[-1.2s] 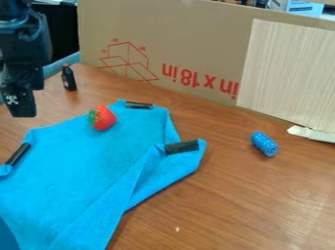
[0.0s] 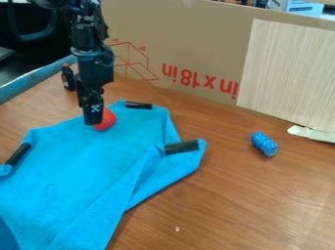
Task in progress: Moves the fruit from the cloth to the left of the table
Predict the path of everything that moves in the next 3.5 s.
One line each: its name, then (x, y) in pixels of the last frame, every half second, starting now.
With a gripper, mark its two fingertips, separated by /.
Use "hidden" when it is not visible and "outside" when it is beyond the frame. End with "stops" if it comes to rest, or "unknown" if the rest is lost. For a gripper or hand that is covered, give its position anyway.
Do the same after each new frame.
red toy strawberry: (103, 118) (103, 119) (103, 119) (105, 120) (96, 62) (92, 62) (91, 69) (95, 79)
black robot gripper: (93, 123)/(85, 106) (103, 125)/(94, 108) (109, 125)/(100, 109) (111, 125)/(102, 110) (104, 64)/(91, 51) (99, 65)/(84, 52) (99, 72)/(83, 61) (105, 81)/(88, 72)

